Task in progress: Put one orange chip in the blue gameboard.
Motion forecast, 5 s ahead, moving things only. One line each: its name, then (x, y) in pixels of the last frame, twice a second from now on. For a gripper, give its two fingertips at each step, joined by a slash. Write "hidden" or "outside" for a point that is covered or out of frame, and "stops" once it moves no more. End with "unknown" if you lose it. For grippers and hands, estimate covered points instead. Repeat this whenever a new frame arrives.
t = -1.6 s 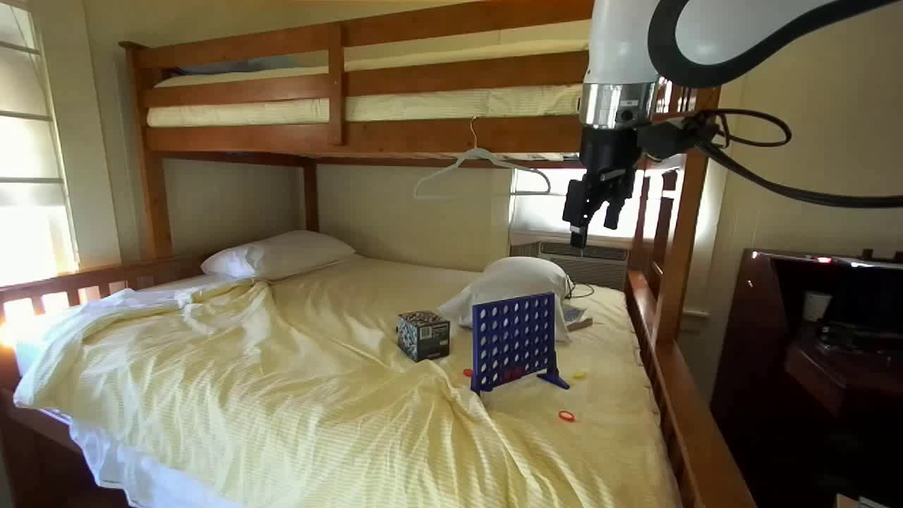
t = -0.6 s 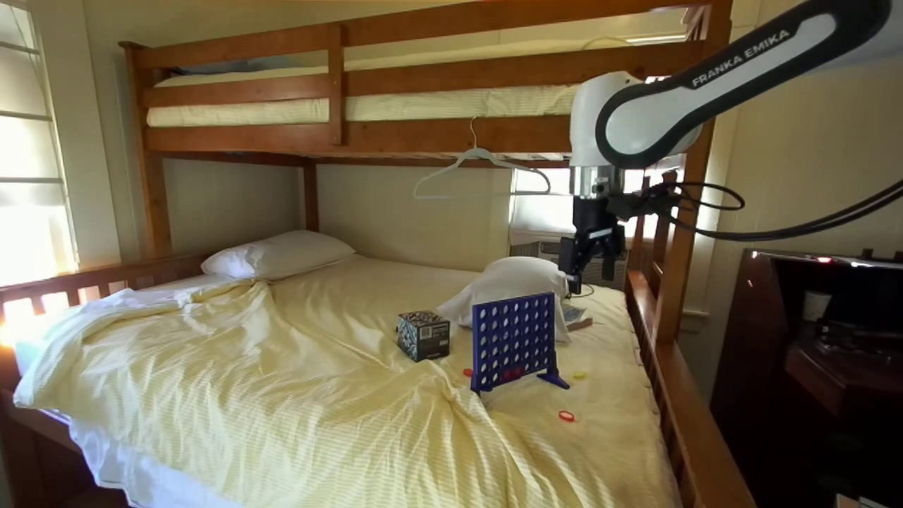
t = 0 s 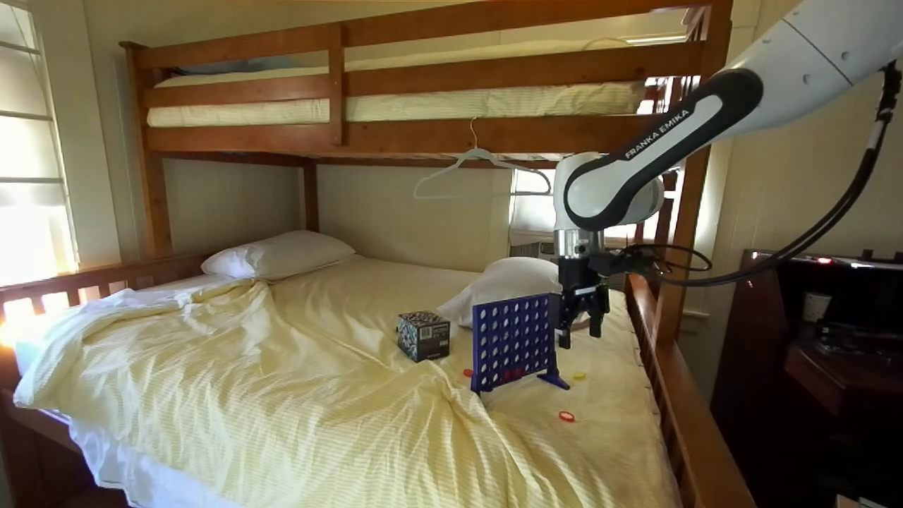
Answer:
gripper: (595, 335)/(566, 346) (595, 337)/(566, 347) (593, 372)/(563, 382) (583, 388)/(556, 398) (573, 397)/(548, 408) (569, 404)/(546, 414) (570, 410)/(551, 420) (571, 413)/(555, 422) (569, 415)/(558, 421) (574, 408)/(553, 420) (573, 407)/(555, 417)

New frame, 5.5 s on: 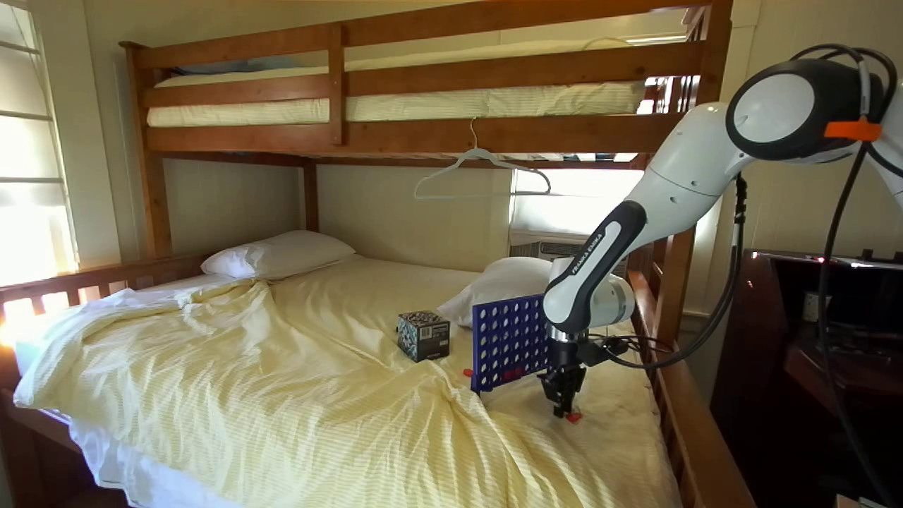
gripper: (567, 411)/(560, 415) (570, 407)/(556, 415) (573, 403)/(557, 414) (576, 405)/(564, 415) (577, 407)/(566, 418) (576, 409)/(566, 419) (575, 411)/(568, 418) (571, 405)/(564, 411) (562, 398)/(553, 404) (564, 391)/(543, 402) (562, 398)/(542, 409)

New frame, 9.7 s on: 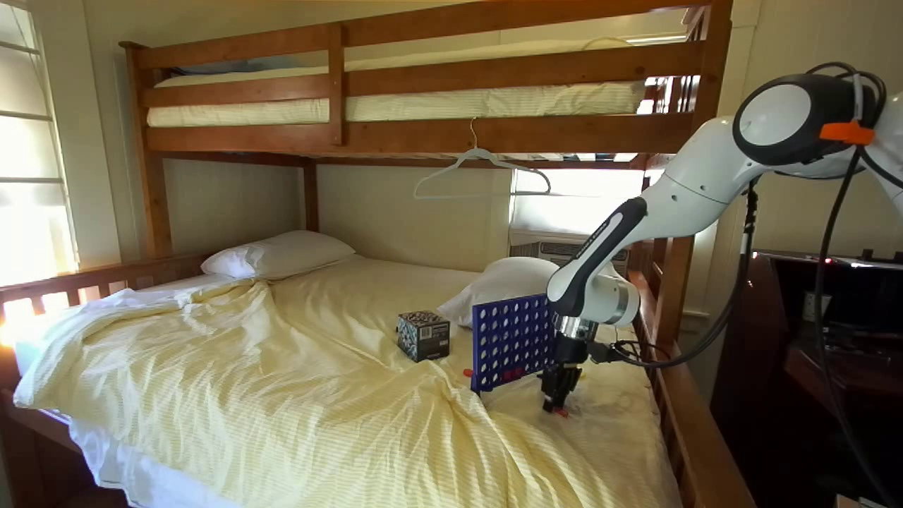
orange chip: (560, 412) (560, 412) (555, 394) (549, 374) (543, 354) (531, 308) (523, 281) (519, 280) (510, 280) (503, 284) (500, 290)
gripper: (559, 408)/(549, 411) (562, 409)/(551, 412) (561, 411)/(554, 414) (556, 393)/(549, 395) (541, 349)/(533, 350) (527, 289)/(517, 290) (524, 276)/(514, 277) (522, 274)/(512, 275) (510, 275)/(499, 276) (507, 282)/(496, 283) (500, 284)/(490, 285)

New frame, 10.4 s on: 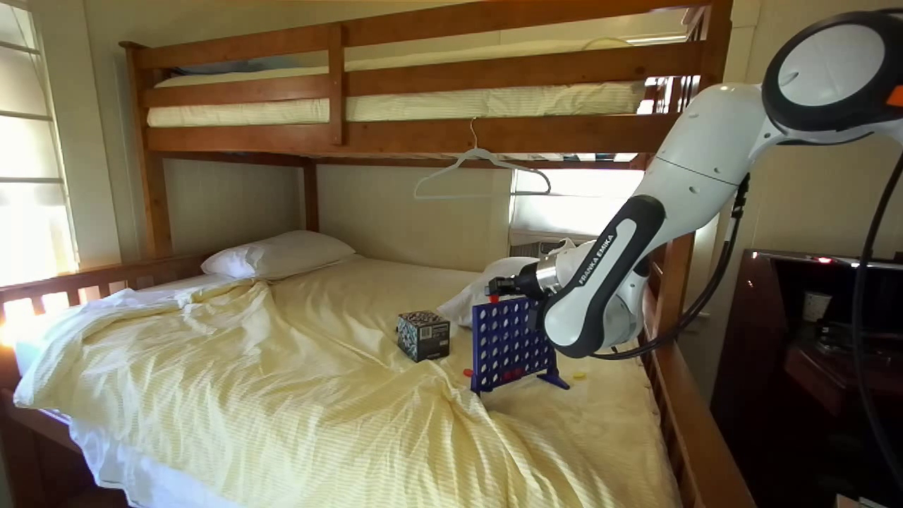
orange chip: (494, 299) (492, 299) (492, 300) (492, 301) (491, 302) (490, 302) (490, 308) (494, 336) (498, 380) stops
gripper: (496, 293)/(486, 292) (495, 292)/(485, 292) (494, 293)/(483, 293) (495, 294)/(484, 293) (493, 295)/(483, 295) (492, 296)/(481, 296) (493, 299)/(482, 299) (495, 299)/(481, 300) (500, 299)/(471, 301) (507, 288)/(476, 288) (516, 278)/(485, 276)

